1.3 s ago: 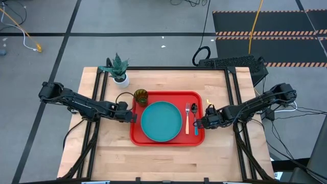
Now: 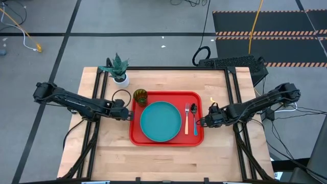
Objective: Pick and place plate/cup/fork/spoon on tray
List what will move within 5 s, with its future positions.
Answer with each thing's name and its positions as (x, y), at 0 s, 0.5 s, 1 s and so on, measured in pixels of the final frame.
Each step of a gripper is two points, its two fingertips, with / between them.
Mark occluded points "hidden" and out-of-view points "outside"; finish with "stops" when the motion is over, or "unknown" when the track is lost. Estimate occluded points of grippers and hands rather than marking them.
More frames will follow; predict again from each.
robot's left gripper: (127, 116)/(128, 117) (133, 103)/(134, 103) (129, 86)/(129, 87) (130, 95)/(130, 95) (128, 101)/(128, 101) (128, 109)/(128, 109) (126, 112)/(126, 112) (128, 112)/(128, 112) (128, 110)/(128, 110) stops
robot's right gripper: (207, 125)/(208, 125) (205, 116)/(206, 116) (209, 100)/(209, 99) (219, 102)/(219, 102) (212, 110)/(212, 110) (207, 113)/(207, 113) (205, 111)/(205, 111) (208, 112)/(208, 112) (205, 114)/(205, 114) stops

